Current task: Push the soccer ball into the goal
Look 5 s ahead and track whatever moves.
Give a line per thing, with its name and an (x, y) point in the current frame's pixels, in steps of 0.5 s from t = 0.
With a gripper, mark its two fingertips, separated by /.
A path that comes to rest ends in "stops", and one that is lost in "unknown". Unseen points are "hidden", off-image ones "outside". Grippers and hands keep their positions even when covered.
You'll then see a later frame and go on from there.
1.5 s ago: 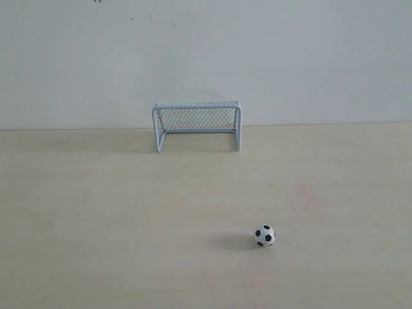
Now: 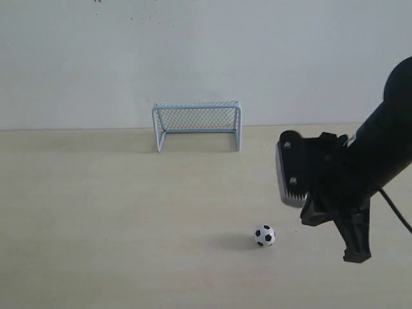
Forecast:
small black and white soccer ball: (265, 236) (265, 236) (265, 236) (265, 236) (265, 236) (265, 236) (265, 236) (265, 236) (265, 236) (247, 207) (212, 165)
robot's right gripper: (307, 220)/(307, 220) (300, 231)/(300, 231) (271, 217)/(271, 217) (255, 199)/(255, 199) (293, 219)/(293, 219) (304, 238)/(304, 238) (303, 255)/(303, 254) (280, 256)/(280, 256) (281, 256)/(281, 256) (284, 260)/(284, 260) (263, 172)/(263, 172)

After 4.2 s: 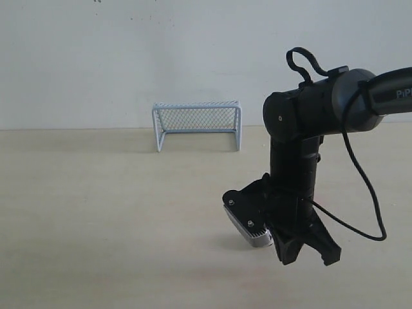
small black and white soccer ball: hidden (247, 207) (188, 137) (165, 144) (169, 147) (166, 147) stops
robot's right gripper: (287, 262)/(286, 262) (265, 223)/(265, 223) (308, 200)/(308, 200) (344, 246)/(344, 246) (354, 203)/(354, 203) (359, 201)/(359, 201) outside outside outside outside outside

